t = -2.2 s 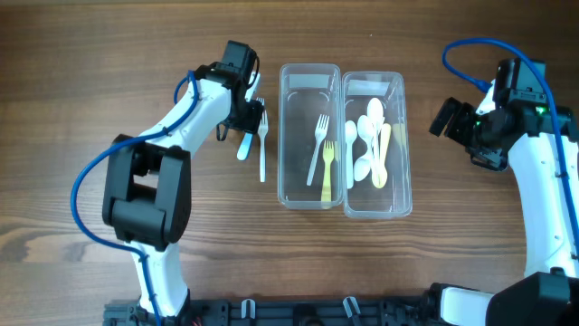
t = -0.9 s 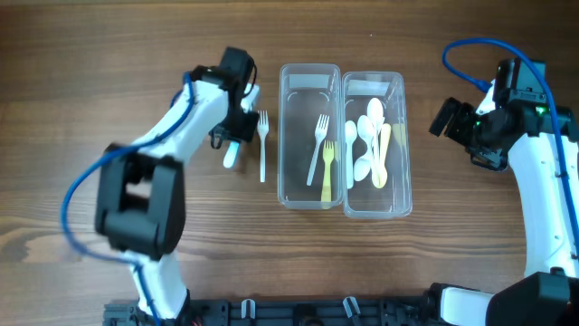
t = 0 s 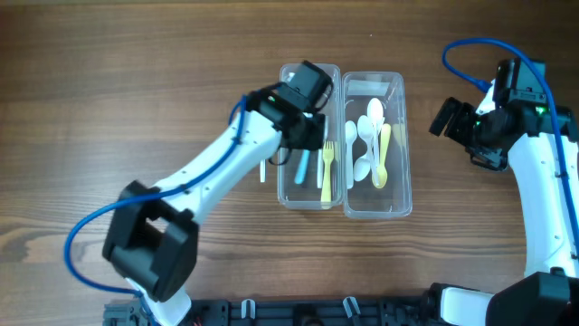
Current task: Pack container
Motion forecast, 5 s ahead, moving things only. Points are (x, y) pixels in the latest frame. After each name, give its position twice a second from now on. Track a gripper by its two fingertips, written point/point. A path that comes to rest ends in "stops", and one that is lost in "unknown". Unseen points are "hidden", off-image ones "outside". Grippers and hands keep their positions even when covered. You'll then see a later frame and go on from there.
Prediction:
white plastic fork: (262, 144) (262, 144) (262, 144) (260, 142) (259, 135) (265, 117) (309, 134) (318, 142) stops
white plastic fork: (319, 149) (319, 149) (319, 149) (319, 149) (319, 149) (319, 149) (315, 155) (307, 168) stops
robot's left gripper: (301, 134)/(316, 135) (229, 102)/(259, 99) (240, 132)/(263, 130) (253, 140)/(271, 139) (260, 141)/(260, 141) (269, 101)/(269, 101) (299, 119)/(316, 122) (236, 86)/(291, 95) (147, 118)/(217, 123) (142, 120)/(212, 123) (142, 120)/(212, 123)
robot's right gripper: (434, 124)/(475, 147) (434, 124)/(475, 147) (434, 125)/(475, 148) (434, 126)/(475, 148) (434, 125)/(475, 148) (434, 125)/(475, 148) (433, 125)/(473, 148) (448, 103)/(494, 121) (459, 144)/(525, 139) (456, 154)/(522, 147) (456, 154)/(522, 147)

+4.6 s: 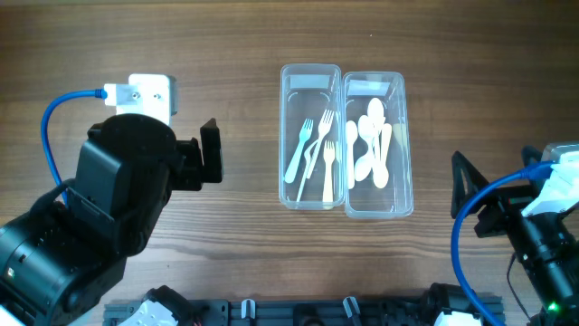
robot's left gripper: (142, 120)/(212, 123) (142, 120)/(212, 123) (143, 120)/(213, 123) (143, 119)/(213, 123) (143, 119)/(213, 123) (143, 119)/(213, 123) (143, 119)/(213, 123) (109, 102)/(172, 88) (125, 171)/(176, 159) (148, 194)/(192, 184) (153, 193)/(196, 184)
robot's right gripper: (456, 154)/(522, 147) (456, 154)/(522, 147) (450, 163)/(513, 158) (404, 191)/(452, 183) (396, 197)/(440, 190) stops

